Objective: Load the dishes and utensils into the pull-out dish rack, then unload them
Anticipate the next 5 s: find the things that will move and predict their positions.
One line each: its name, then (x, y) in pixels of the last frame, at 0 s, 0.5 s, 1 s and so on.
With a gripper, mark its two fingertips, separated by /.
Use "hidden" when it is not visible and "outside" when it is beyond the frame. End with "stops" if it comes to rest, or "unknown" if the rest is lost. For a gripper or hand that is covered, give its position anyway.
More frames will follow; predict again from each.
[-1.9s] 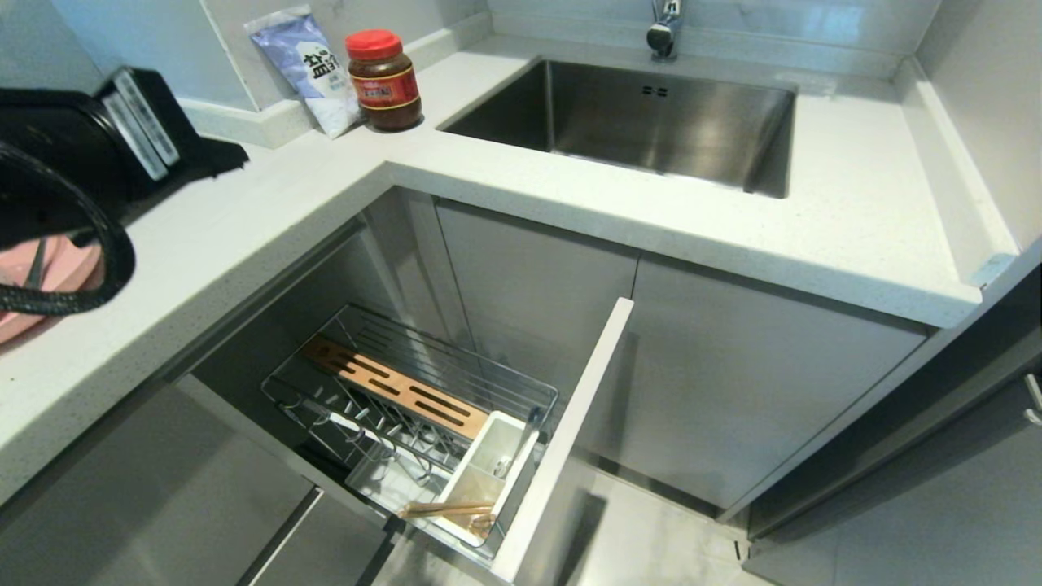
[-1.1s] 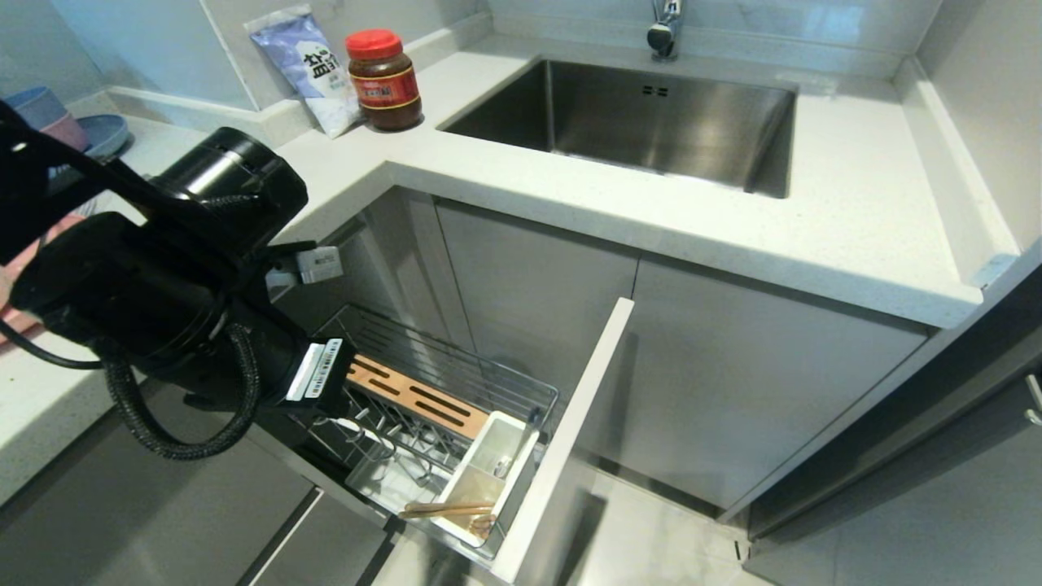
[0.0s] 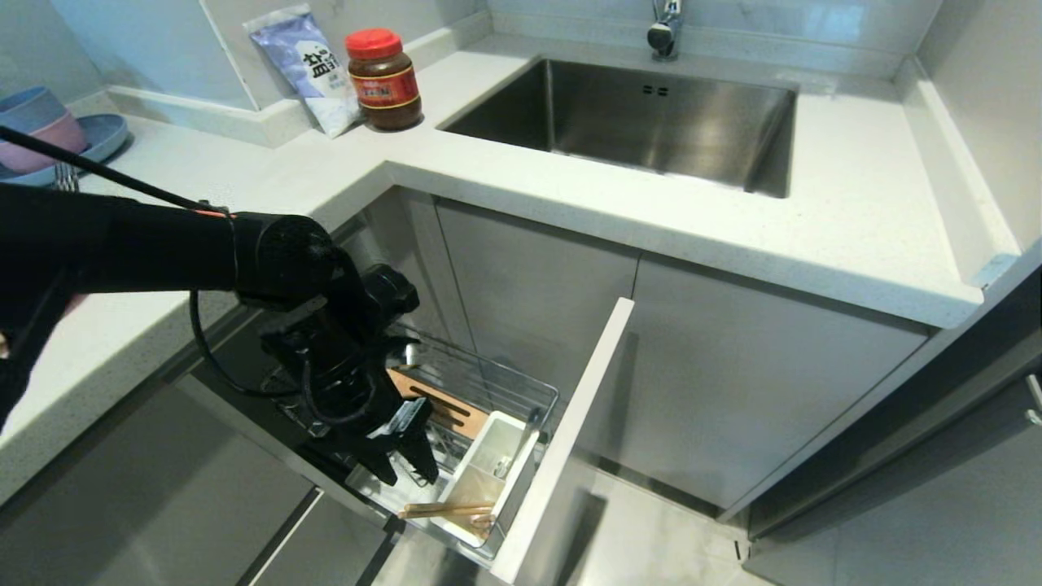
robot's left gripper: (398, 481)/(434, 482) (389, 499)/(450, 501) (379, 517)/(450, 522) (380, 524)/(455, 528) (382, 532)/(459, 537) (387, 531)/(467, 532) (389, 534)/(469, 534) (412, 529)/(455, 527) (437, 528)/(439, 528) (428, 534)/(430, 534) (413, 529)/(416, 529)

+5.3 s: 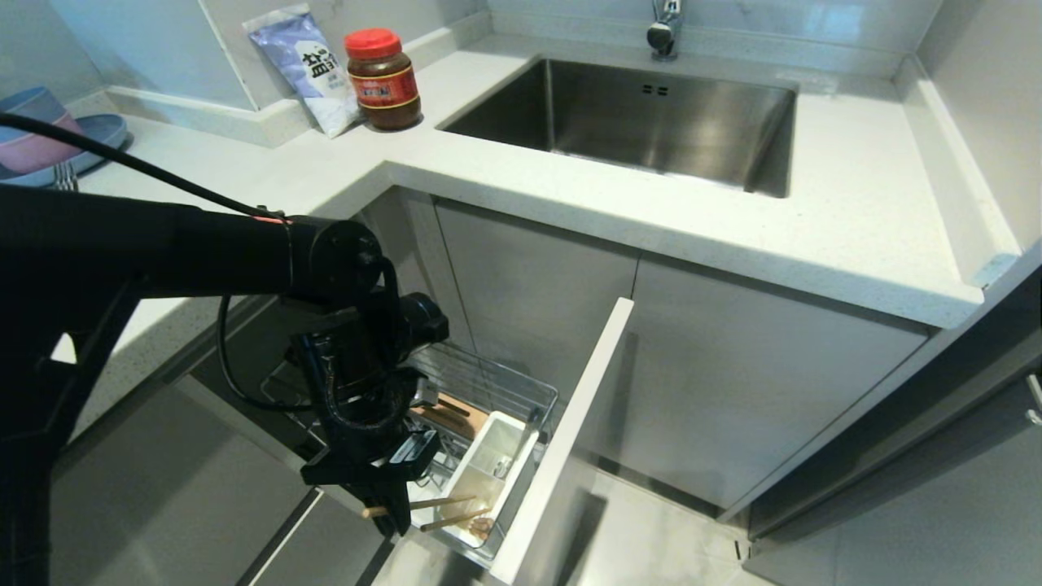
wooden chopstick: (420, 505) (374, 506) (327, 508) (296, 509) hidden hidden hidden hidden (11, 216) (27, 229) (31, 238)
robot's left gripper: (399, 532)/(402, 532) (362, 540)/(365, 541) (314, 557)/(317, 558) (199, 553)/(202, 555) (72, 384)/(76, 384) outside outside outside (35, 266)/(39, 265) (44, 274)/(48, 272) (37, 278)/(42, 277)

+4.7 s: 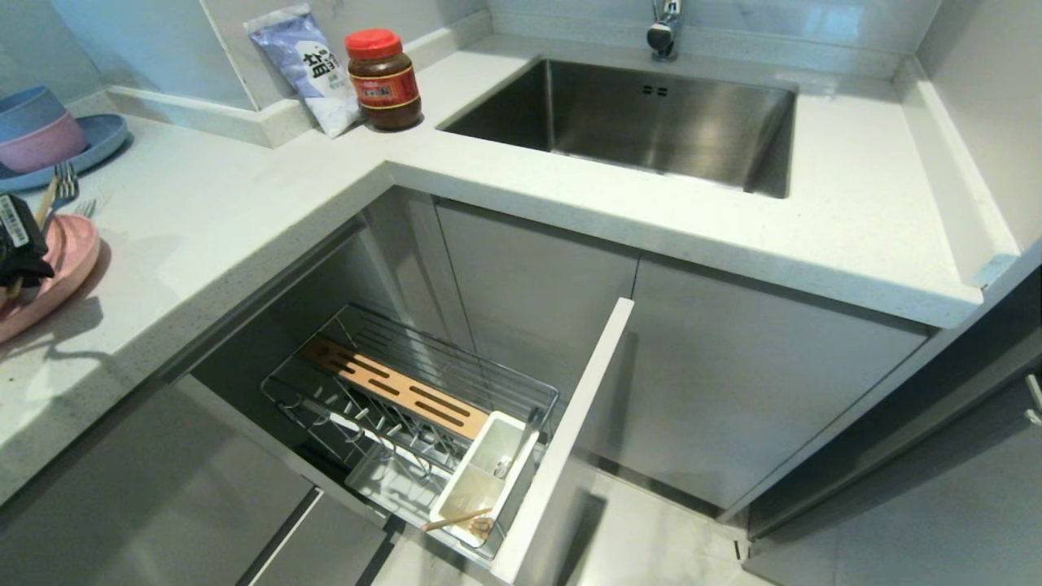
wooden chopstick: (34, 234) (28, 241) (21, 247) (15, 252) (15, 252) (15, 252) (15, 252) (15, 252) hidden (15, 252) (15, 252)
robot's left gripper: (40, 276)/(44, 275) (39, 280)/(43, 278) (39, 282)/(43, 281) (1, 294)/(74, 269) outside/(84, 256) outside/(64, 254) (24, 187)/(26, 186) (91, 101)/(92, 100) (271, 320)/(273, 320) (312, 436)/(336, 430) (343, 480)/(410, 463)

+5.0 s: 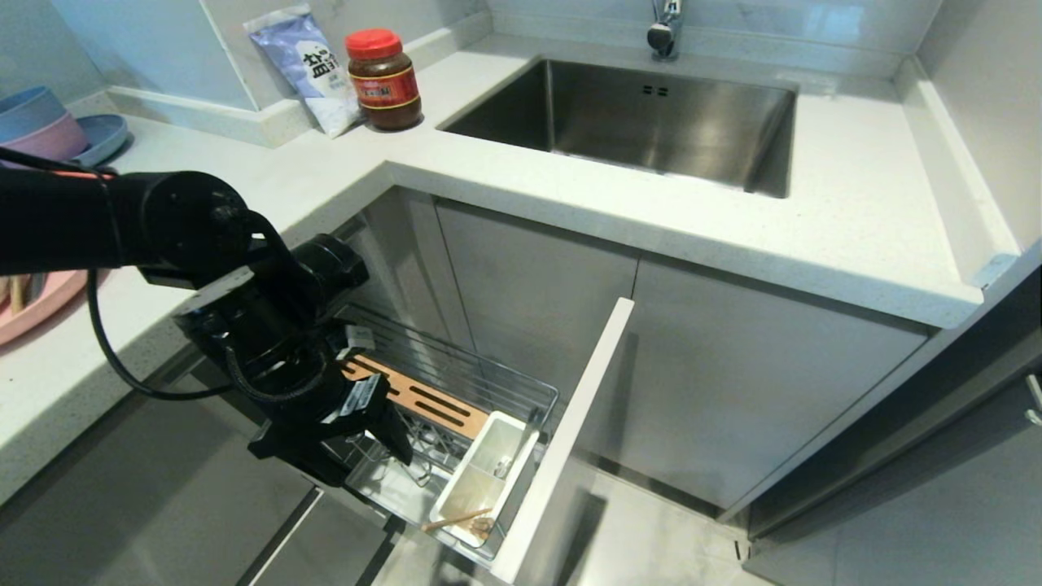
wooden chopstick: (456, 519) (456, 519) (456, 519) (456, 519) (456, 519) (459, 520) (454, 524) (424, 519) (391, 504) (300, 446) (151, 291)
robot's left gripper: (343, 480)/(410, 463) (354, 527)/(438, 513) (362, 559)/(453, 550) (376, 564)/(467, 553) (393, 560)/(461, 552) (449, 538)/(451, 537) (444, 547)/(446, 547) (418, 548)/(421, 548) (388, 536)/(391, 535) (307, 508)/(310, 508) (139, 331)/(142, 329)

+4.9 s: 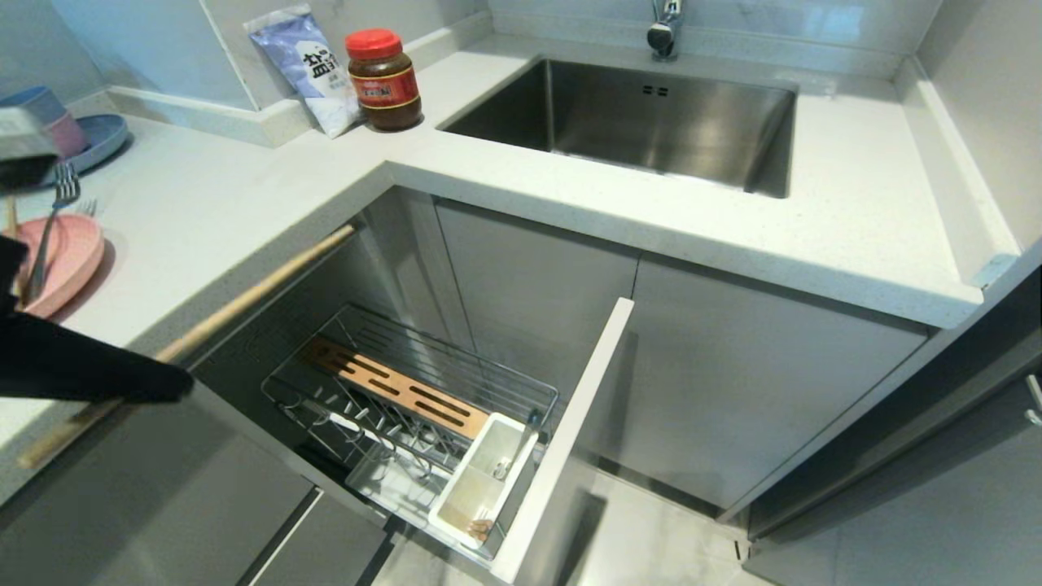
wooden chopstick: (187, 345) (52, 144) hidden hidden (10, 220) (30, 232) (33, 235) (35, 237) (36, 238) (44, 238) (46, 238)
robot's left gripper: (186, 388)/(189, 387) (17, 242)/(20, 240) outside outside (28, 254)/(32, 253) (44, 264)/(47, 263) (51, 268)/(54, 267) (52, 270)/(55, 269) (17, 279)/(85, 256) outside/(99, 241) outside/(82, 235)

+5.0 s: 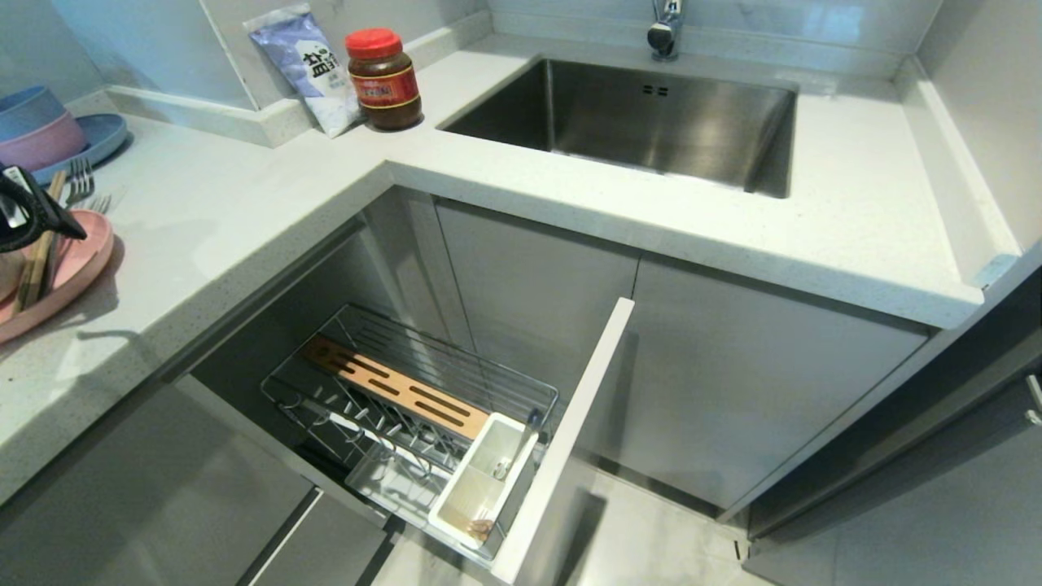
pull-out dish rack drawer: (453, 443) (453, 443) (453, 443) (453, 443) (453, 443) (453, 443) (451, 442) (437, 436) (423, 429) (406, 421) (384, 410)
robot's left gripper: outside/(82, 235) (29, 239)/(32, 238) (81, 187)/(83, 186) (260, 143)/(261, 142) (509, 313)/(511, 312) (587, 447)/(589, 447) (593, 503)/(595, 503) (569, 486)/(571, 486) (538, 469)/(539, 469) (507, 441)/(508, 441) (459, 419)/(461, 419)

